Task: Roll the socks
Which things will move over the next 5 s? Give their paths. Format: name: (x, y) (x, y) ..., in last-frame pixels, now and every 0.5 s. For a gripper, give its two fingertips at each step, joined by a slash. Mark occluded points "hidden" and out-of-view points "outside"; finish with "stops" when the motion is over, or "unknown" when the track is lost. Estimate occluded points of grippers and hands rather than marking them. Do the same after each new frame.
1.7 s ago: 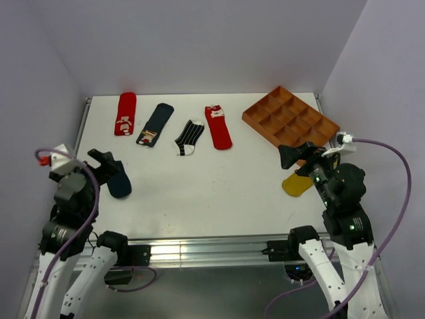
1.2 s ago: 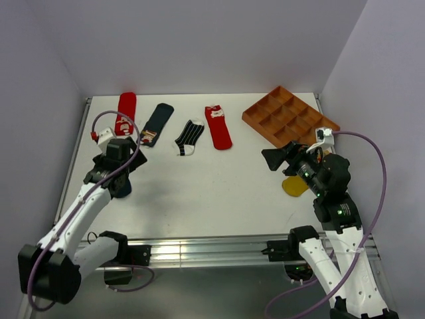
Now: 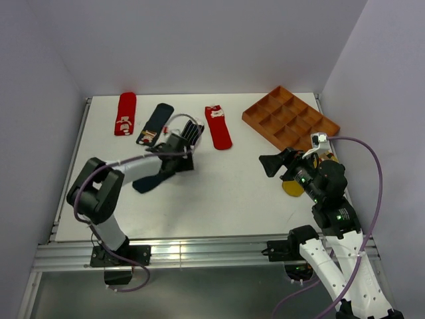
plain navy sock: (154, 179) (179, 182) (179, 182) (197, 174) (206, 179) (207, 179) (207, 179) (209, 177) (214, 172) stops
robot's left gripper: (169, 169)/(189, 167) (174, 176)/(194, 171) (164, 174)/(181, 165) (195, 160)/(213, 161) (209, 154)/(227, 161) (158, 128)/(179, 122) (120, 153)/(142, 145) (115, 154)/(138, 145) stops
robot's right gripper: (260, 155)/(278, 156) (258, 157)/(275, 156) (255, 159)/(272, 158) (254, 161)/(272, 160) (246, 167)/(264, 164) (224, 173)/(240, 170) (206, 158)/(215, 157) (210, 160)/(218, 160) (211, 157)/(221, 156) (206, 189)/(215, 183) (204, 190)/(212, 184)

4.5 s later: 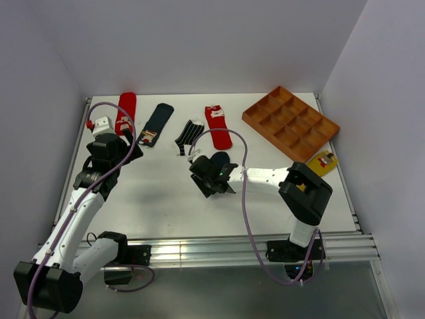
robot's left gripper: (114, 154)/(136, 145) (114, 154)/(137, 145) (116, 155)/(138, 146) (124, 156)/(146, 147) (161, 173)/(179, 165) (173, 179)/(190, 169) (175, 183)/(191, 175) (177, 186)/(190, 180) (187, 181)/(198, 177) (190, 179)/(199, 176) (195, 178)/(200, 176)
robot's right gripper: (206, 190)/(214, 183) (204, 190)/(212, 183) (204, 192)/(210, 186) (206, 188)/(206, 188) (205, 188)/(205, 188) (203, 184)/(203, 184) (205, 185)/(205, 185) (208, 187)/(208, 187) stops

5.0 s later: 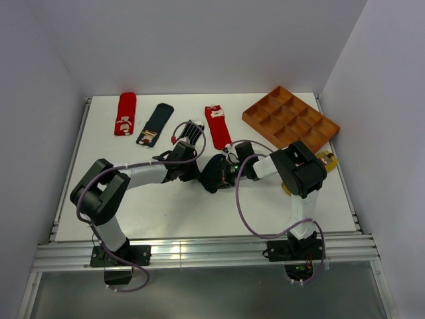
robot's right gripper: (208, 187)/(208, 187) (209, 183)/(213, 184) (211, 173)/(216, 173) (210, 183)/(212, 183) (215, 181)/(218, 181) (211, 186)/(215, 184) (210, 183)/(215, 181) (211, 184)/(216, 181) (208, 187)/(213, 183) stops

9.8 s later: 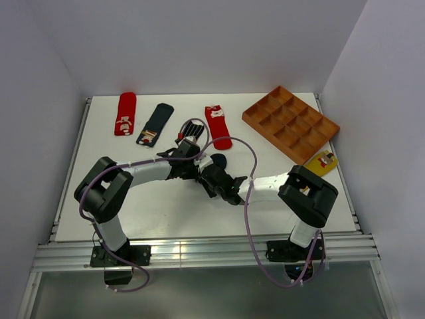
robot's left gripper: (195, 177)/(198, 177) (181, 180)/(191, 177) (183, 182)/(191, 178) (187, 183)/(193, 179) stops
robot's right gripper: (207, 185)/(207, 185) (207, 184)/(207, 184) (202, 187)/(202, 187) (201, 187)/(201, 187) (202, 186)/(204, 186) (200, 178)/(203, 177) (198, 183)/(200, 182) (201, 185)/(202, 184) stops

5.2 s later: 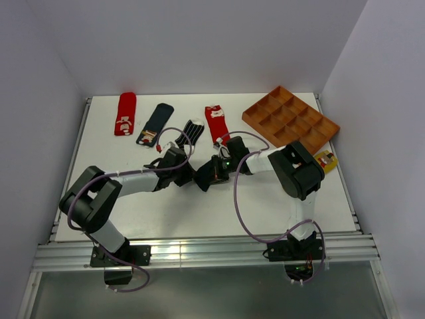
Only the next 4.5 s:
robot's left gripper: (191, 179)/(197, 174) (191, 178)/(198, 172) (189, 178)/(195, 174) (194, 176)/(197, 173) (194, 176)/(194, 176) (193, 177)/(193, 177) (193, 177)/(193, 177) (193, 177)/(193, 177) (187, 180)/(193, 176) (179, 185)/(189, 178)

